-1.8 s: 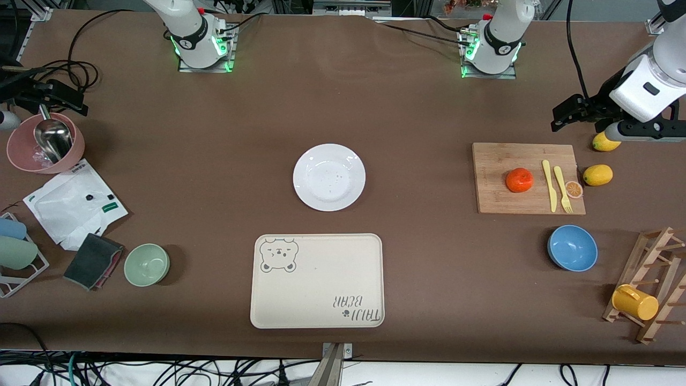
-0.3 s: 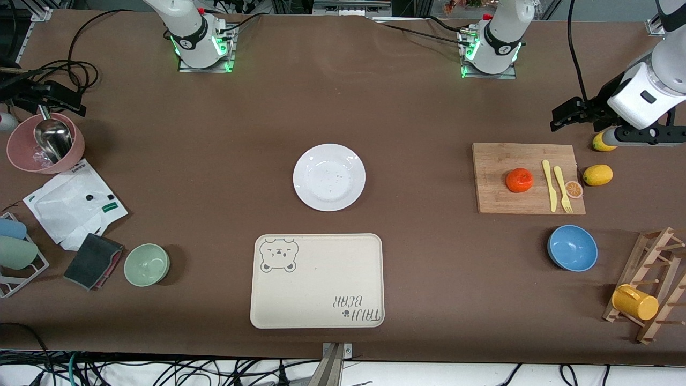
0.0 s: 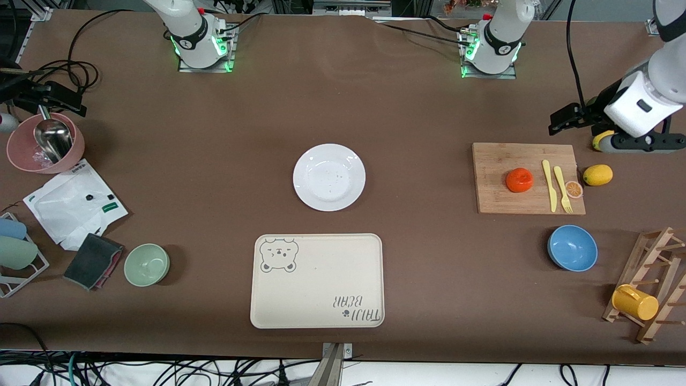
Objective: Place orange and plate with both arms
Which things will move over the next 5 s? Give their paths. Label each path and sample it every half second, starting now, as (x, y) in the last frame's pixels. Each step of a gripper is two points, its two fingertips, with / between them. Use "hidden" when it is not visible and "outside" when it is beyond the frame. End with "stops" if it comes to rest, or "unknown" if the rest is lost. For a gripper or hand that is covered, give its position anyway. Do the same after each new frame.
orange: (520, 180) (520, 180) (520, 180) (520, 180) (520, 180) (520, 180) (520, 182) (493, 182) (468, 182) hidden hidden
robot's left gripper: (552, 130)/(591, 131) (557, 146)/(595, 145) (558, 153)/(594, 152) (533, 177)/(567, 177) (510, 181)/(540, 182) (508, 180)/(536, 180) (507, 181)/(530, 181) (496, 185)/(520, 185) (428, 177)/(453, 172) (362, 167)/(383, 157) (320, 174)/(340, 162)
robot's right gripper: (38, 109)/(82, 113) (39, 110)/(82, 113) (39, 110)/(82, 113) (39, 110)/(83, 113) (39, 110)/(83, 113) (42, 111)/(85, 114) (66, 132)/(107, 129) (96, 144)/(131, 140) (125, 150)/(147, 146) (147, 150)/(157, 145) (174, 154)/(176, 145)

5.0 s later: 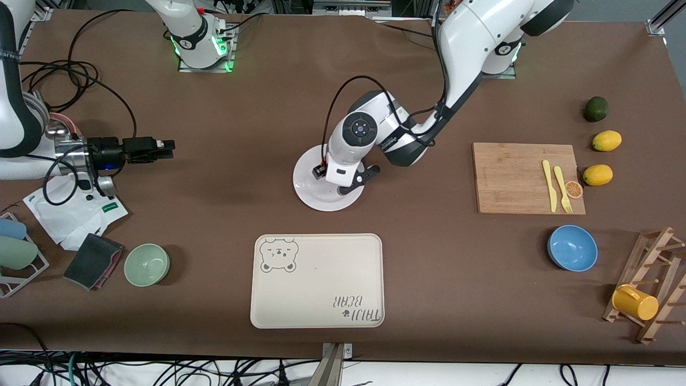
orange: hidden hidden (330, 181) (330, 181) (330, 181) (330, 181) (330, 181) (330, 181) (330, 181) (337, 186) (343, 192)
robot's left gripper: (321, 173)/(341, 161) (321, 185)/(340, 174) (319, 190)/(342, 175) (353, 191)/(378, 174) (418, 178)/(449, 164) (463, 171)/(502, 163) (532, 144)/(576, 143) (557, 144)/(597, 147) (567, 145)/(606, 150) (576, 154)/(616, 159) (576, 158)/(616, 163)
robot's right gripper: (173, 153)/(175, 145) (187, 159)/(188, 150) (214, 165)/(220, 155) (233, 168)/(241, 159) (257, 176)/(268, 170) (274, 179)/(285, 175) (286, 183)/(298, 180) (293, 185)/(305, 183) (297, 185)/(308, 183) (306, 185)/(310, 184) (310, 188)/(310, 187)

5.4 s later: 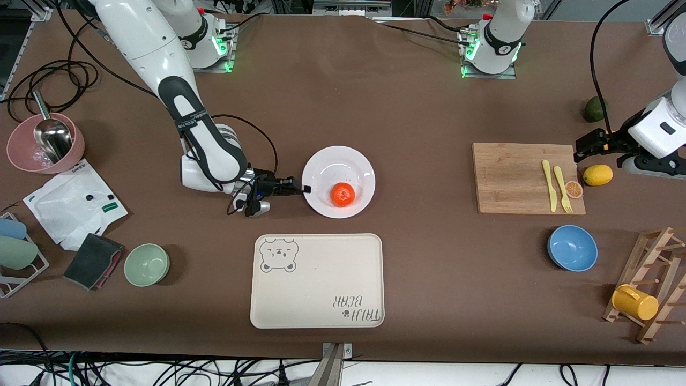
orange: (342, 194) (345, 203) (333, 221) (319, 244) (306, 268) (302, 282) (302, 284) (299, 284) (294, 285) (288, 285) (287, 285)
white plate: (339, 182) (340, 190) (328, 207) (316, 230) (304, 254) (300, 268) (301, 271) (298, 272) (293, 272) (287, 272) (286, 272)
beige tray with bear print: (317, 281) (317, 281) (317, 281) (317, 281) (317, 281) (317, 281) (317, 281) (314, 281) (309, 281) (304, 281) (303, 281)
robot's right gripper: (310, 190)/(310, 190) (310, 198)/(311, 198) (299, 215)/(299, 215) (278, 238)/(278, 238) (273, 258)/(274, 258) (269, 271)/(270, 271) (269, 273)/(270, 273) (267, 273)/(273, 269) (252, 276)/(262, 270) (251, 277)/(260, 271) (247, 276)/(258, 268)

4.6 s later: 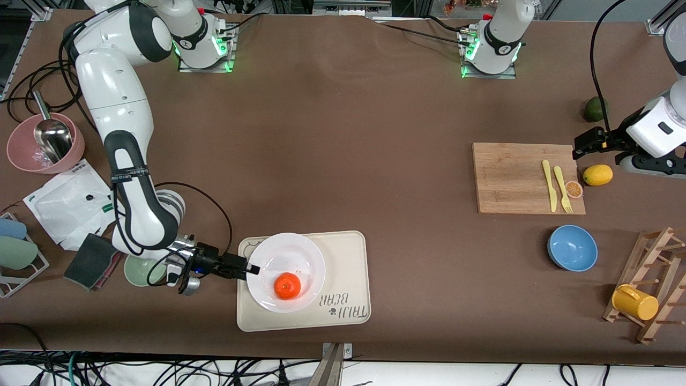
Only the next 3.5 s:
robot's right gripper: (250, 278)/(259, 271) (245, 275)/(257, 266) (226, 269)/(242, 255) (197, 250)/(217, 235) (182, 233)/(208, 221) (175, 209)/(207, 202) (143, 162)/(178, 163) (100, 124)/(140, 128)

